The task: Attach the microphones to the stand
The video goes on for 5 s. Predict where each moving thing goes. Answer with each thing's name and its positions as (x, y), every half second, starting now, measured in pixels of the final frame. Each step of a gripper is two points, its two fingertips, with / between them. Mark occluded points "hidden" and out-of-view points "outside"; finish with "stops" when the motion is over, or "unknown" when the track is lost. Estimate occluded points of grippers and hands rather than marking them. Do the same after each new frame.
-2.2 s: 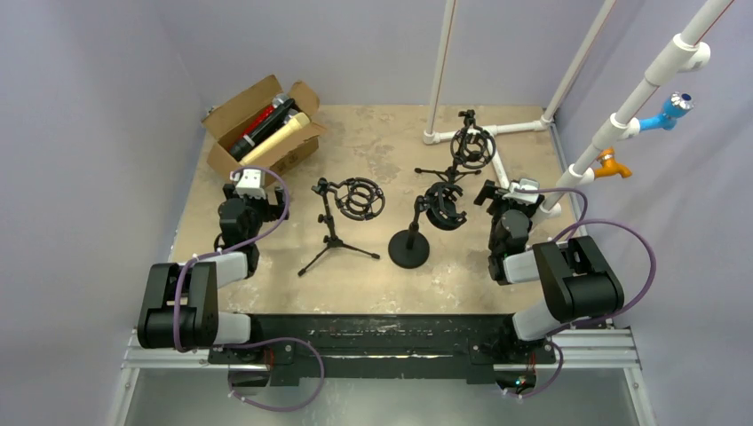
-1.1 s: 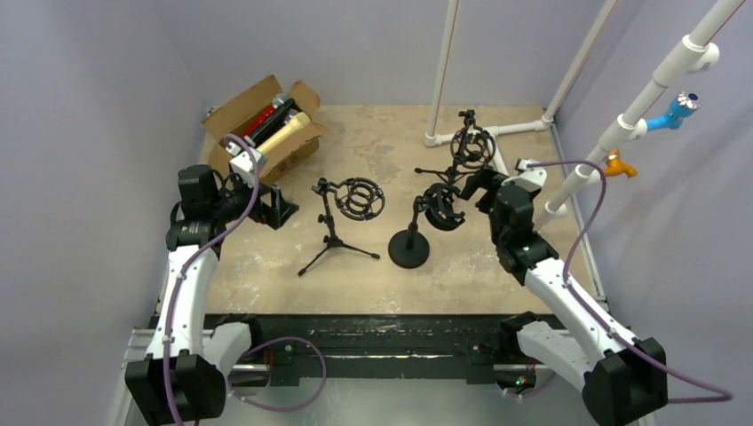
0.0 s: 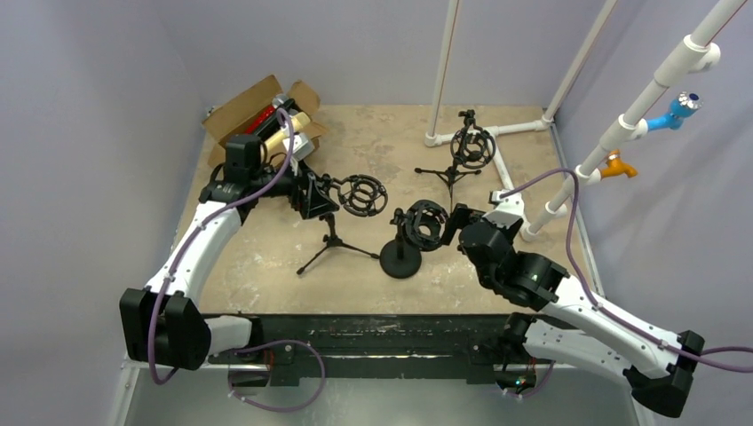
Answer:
black tripod stand with ring shock mount: (342, 222) (305, 220) (268, 218) (231, 215) (221, 218) (208, 223) (205, 228) (201, 230) stops
black round-base microphone stand: (413, 238) (413, 237) (414, 236) (414, 235) (415, 235) (413, 235) (404, 228) (396, 194) (397, 146) (394, 133) (394, 134)
robot's left gripper: (328, 185)/(339, 205) (333, 193)/(334, 195) (254, 199)/(256, 200) (206, 204)/(208, 205) (191, 210)/(193, 210) (155, 211)/(194, 220) (146, 195)/(190, 201) (200, 161)/(239, 181) (243, 182)/(274, 204) (258, 174)/(288, 197) (255, 147)/(283, 173)
robot's right gripper: (448, 220)/(484, 228) (458, 219)/(496, 227) (449, 213)/(489, 216) (443, 212)/(483, 211) (434, 235)/(470, 228) (411, 243)/(443, 233) (400, 220)/(416, 215) (369, 177)/(382, 172) (369, 118)/(382, 115) (361, 104)/(388, 100) (371, 93)/(405, 88)

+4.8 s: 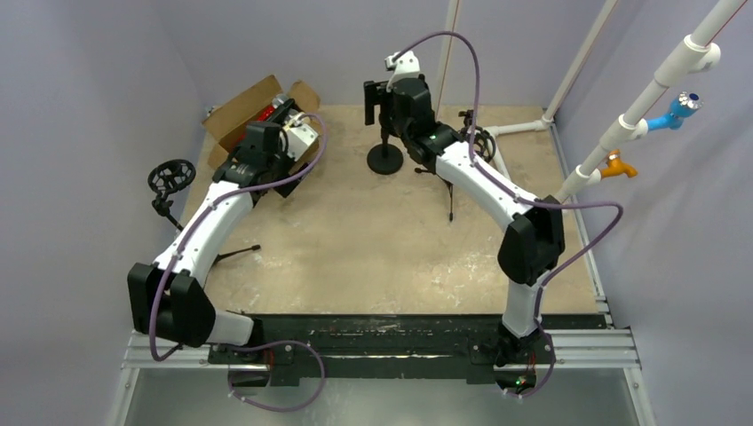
open cardboard box: (265, 134) (265, 134) (268, 141) (278, 158) (293, 173) (291, 172) (298, 179) (318, 201) (315, 211) stops
black microphone with white band: (264, 127) (264, 127) (264, 127) hidden (289, 168) (289, 166) (297, 174) (319, 196) (315, 206) (310, 209) (309, 209)
red glitter microphone: (258, 121) (258, 121) (258, 121) hidden (277, 168) (278, 166) (285, 174) (306, 196) (301, 206) (296, 210) (295, 211)
cream microphone: (275, 139) hidden (279, 144) (290, 157) (306, 173) (307, 173) (315, 180) (338, 200) (334, 209) (329, 212) (328, 212)
black glitter microphone with silver head: hidden hidden hidden hidden (296, 173) (296, 173) (304, 180) (326, 201) (322, 210) (317, 213) (316, 213)
teal microphone: hidden hidden hidden hidden (308, 179) (308, 179) (317, 186) (341, 205) (337, 213) (332, 215) (332, 215)
robot's left gripper: (257, 154)/(286, 180) (252, 139)/(278, 166) (265, 155)/(265, 156) (295, 178)/(297, 179) (298, 186)/(317, 187) (231, 156)/(266, 163) (227, 165)/(262, 172) (240, 176)/(277, 184) (269, 150)/(302, 161) (293, 142)/(318, 156) (294, 141)/(320, 153)
robot's right gripper: (367, 103)/(399, 98) (377, 92)/(412, 87) (366, 143)/(395, 137) (360, 172)/(386, 167) (341, 186)/(367, 182) (312, 194)/(334, 194) (317, 195)/(317, 195) (355, 224)/(355, 224) (343, 232)/(343, 232) stops

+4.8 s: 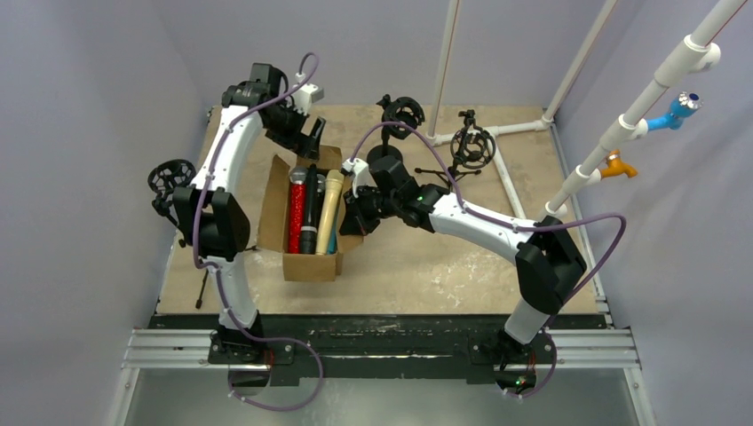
open cardboard box: (311, 215) (311, 215) (310, 216) (309, 217) (308, 222) (304, 230) (301, 233) (301, 233) (301, 233) (302, 222) (302, 217)
black microphone with white band: (309, 209) (309, 210) (309, 210) (308, 211) (307, 218) (302, 227) (300, 231) (300, 231) (300, 231) (305, 216) (352, 213)
red glitter microphone: (295, 211) (295, 211) (294, 211) (294, 212) (291, 220) (286, 230) (284, 234) (284, 234) (284, 234) (284, 223) (285, 218)
cream microphone: (328, 212) (328, 212) (328, 213) (328, 214) (326, 219) (321, 225) (319, 227) (319, 227) (319, 227) (318, 214) (317, 208)
black glitter microphone with silver head: (316, 213) (316, 213) (316, 214) (315, 215) (311, 221) (305, 228) (302, 231) (302, 231) (302, 231) (302, 220) (301, 215)
robot's left gripper: (293, 144)/(319, 158) (299, 147)/(323, 151) (307, 154)/(323, 152) (309, 157)/(312, 158) (306, 157)/(307, 158) (285, 163)/(286, 164) (279, 165)/(280, 166) (280, 166)/(281, 166) (282, 166)/(283, 166) (277, 150)/(278, 150) (277, 149)/(278, 149)
robot's right gripper: (341, 234)/(341, 234) (339, 234)/(339, 234) (338, 235)/(338, 235) (337, 235)/(337, 235) (335, 236)/(342, 228) (346, 200)/(362, 192) (304, 248)/(318, 238) (294, 243)/(309, 233) (292, 231)/(300, 227) (283, 225)/(293, 220) (363, 181)/(373, 179)

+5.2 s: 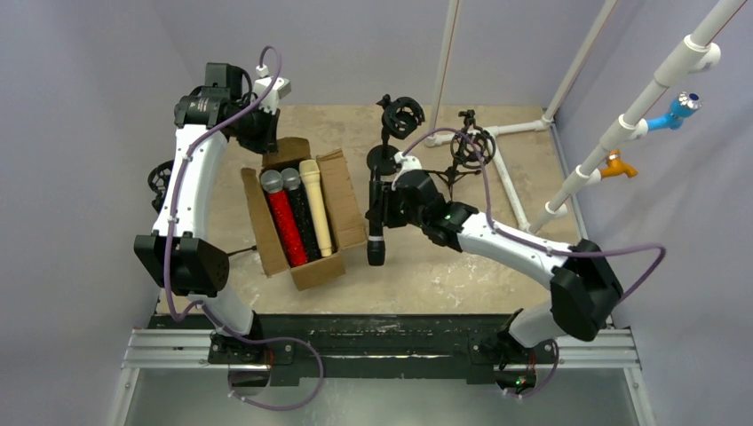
open cardboard box: (302, 217) (302, 216) (295, 219) (291, 225) (293, 228) stops
black microphone with white band: (375, 215) (355, 236) (341, 250) (335, 252) (332, 248) (332, 248) (332, 248) (332, 248) (333, 248) (344, 250) (350, 251)
red glitter microphone: (285, 218) (285, 217) (276, 219) (272, 224) (274, 228) (274, 229) (274, 231) (274, 232) (276, 232) (304, 222) (375, 224)
cream microphone: (316, 208) (316, 207) (310, 212) (306, 217) (308, 221) stops
black glitter microphone with silver head: (301, 214) (301, 213) (294, 217) (290, 222) (292, 226) (292, 227) stops
robot's left gripper: (277, 149)/(278, 149) (278, 148)/(279, 149) (276, 152)/(277, 153) (272, 159)/(273, 159) (272, 160)/(273, 161) (272, 161)/(273, 161) (272, 163)/(273, 163) stops
robot's right gripper: (369, 214)/(378, 213) (353, 233)/(361, 234) (322, 251)/(331, 251) (339, 243)/(355, 244) (346, 221)/(363, 222) (305, 212)/(326, 206) (268, 244)/(288, 231) (264, 235)/(281, 225) (269, 230)/(276, 226) (296, 218)/(306, 213) (372, 224)/(383, 222)

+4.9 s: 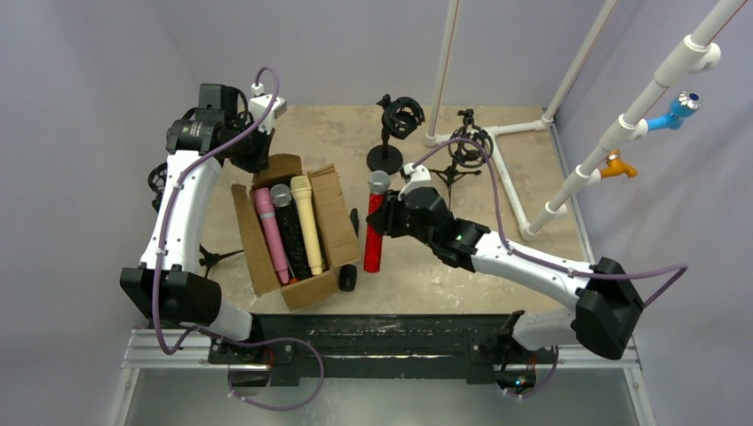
red glitter microphone: (375, 221) (370, 241) (360, 244) stops
cream microphone: (308, 225) (308, 225) (308, 225) (308, 225) (308, 225) (308, 227) (307, 227) (303, 227) (295, 226) (340, 201) (382, 220)
robot's right gripper: (369, 218)/(379, 216) (368, 239)/(378, 239) (353, 235)/(372, 235) (351, 225)/(374, 224) (327, 218)/(352, 210) (296, 239)/(316, 230) (297, 235)/(316, 227) (299, 235)/(309, 230) (288, 234)/(298, 230) (323, 202)/(333, 199) (388, 232)/(397, 231)

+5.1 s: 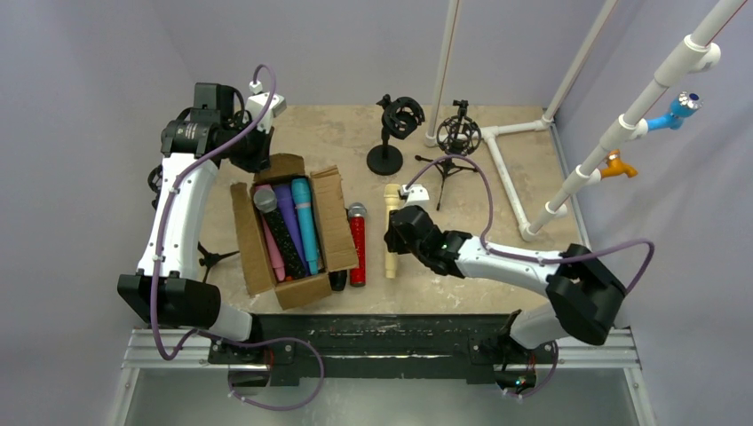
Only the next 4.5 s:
cream microphone: (392, 231) (381, 239) (376, 241) (376, 241) (376, 241) (376, 241) (376, 241) (376, 241) (374, 241) (368, 241)
black glitter microphone with silver head: (281, 232) (281, 232) (281, 232) (281, 232) (281, 232) (286, 228) (302, 215) (360, 226) (394, 235) (384, 240)
robot's right gripper: (387, 236)/(396, 235) (371, 241)/(382, 241) (363, 212)/(377, 212) (298, 225)/(318, 215) (274, 233)/(294, 220) (275, 239)/(285, 232) (292, 219)/(304, 211) (382, 226)/(394, 224) (387, 235)/(398, 234) (373, 238)/(392, 239)

